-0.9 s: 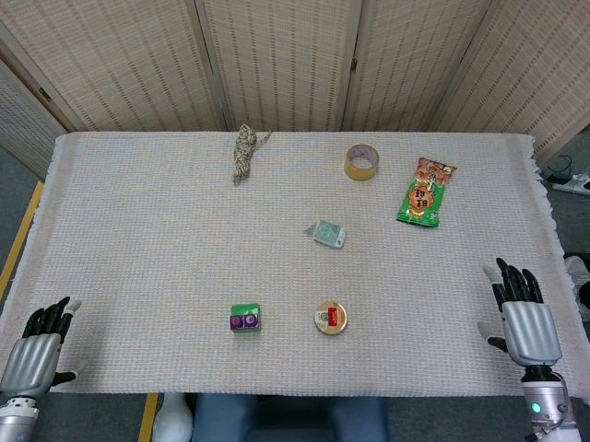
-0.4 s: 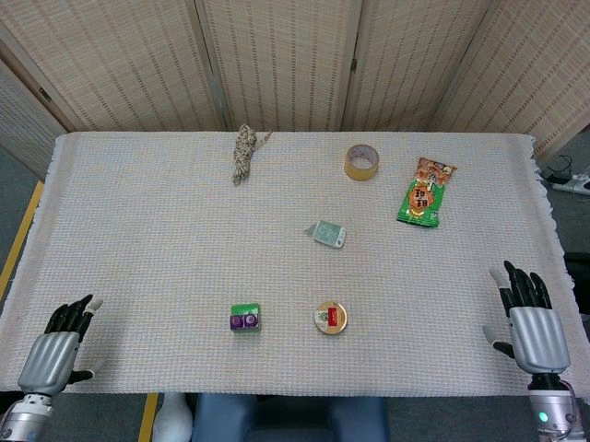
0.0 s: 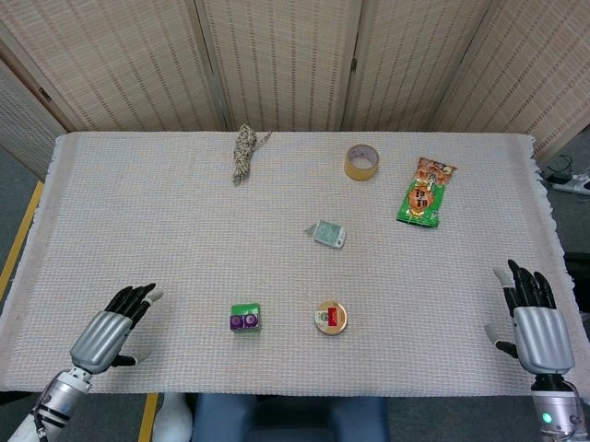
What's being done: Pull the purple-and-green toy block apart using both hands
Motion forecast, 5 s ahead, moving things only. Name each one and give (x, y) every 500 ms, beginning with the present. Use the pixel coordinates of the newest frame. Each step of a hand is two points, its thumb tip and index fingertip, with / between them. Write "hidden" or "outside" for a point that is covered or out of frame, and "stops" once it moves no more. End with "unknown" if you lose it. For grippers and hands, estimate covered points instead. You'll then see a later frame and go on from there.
purple toy block: (244, 321) (244, 321) (244, 321) (244, 321) (244, 321) (244, 318) (235, 311) (220, 292) (218, 277) (231, 272) (242, 274)
green toy block: (245, 318) (245, 318) (245, 318) (245, 318) (245, 318) (245, 314) (238, 307) (226, 286) (225, 274) (239, 269) (252, 272)
left robot hand: (149, 351)/(162, 293) (191, 330)/(204, 292) (225, 332)/(235, 300) (236, 330)/(242, 303) (241, 332)/(246, 308) (242, 328)/(245, 307) (233, 321)/(236, 301) (220, 303)/(220, 282) (218, 290)/(217, 268) (232, 284)/(230, 262) (243, 286)/(240, 264)
right robot hand: (487, 325)/(495, 268) (492, 316)/(504, 260) (500, 311)/(515, 255) (514, 309)/(537, 252) (530, 309)/(560, 250) (531, 308)/(562, 249) (529, 308)/(560, 250) (474, 304)/(488, 245) (403, 298)/(408, 239) (356, 296)/(355, 238) (314, 300)/(308, 244)

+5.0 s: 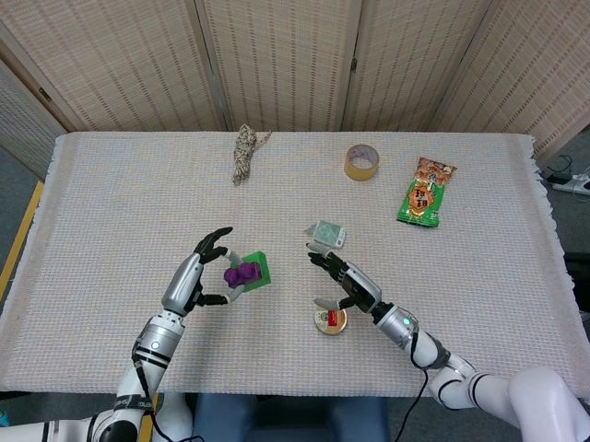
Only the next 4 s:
purple toy block: (242, 274) (259, 278) (272, 285) (276, 288) (262, 278) (227, 278) (215, 301) stops
green toy block: (252, 272) (268, 275) (283, 282) (291, 287) (303, 285) (338, 279) (392, 286) (428, 291) (427, 278)
left robot hand: (243, 286)/(240, 264) (259, 290)/(257, 268) (271, 298)/(270, 275) (275, 301)/(276, 278) (262, 290)/(260, 269) (228, 289)/(225, 269) (214, 310)/(215, 293) (211, 311)/(214, 294) (209, 299)/(211, 253)
right robot hand: (314, 300)/(308, 244) (300, 303)/(289, 250) (293, 303)/(281, 258) (293, 304)/(280, 269) (308, 302)/(297, 267) (343, 299)/(333, 261) (396, 303)/(387, 268) (431, 308)/(424, 274) (433, 307)/(425, 254)

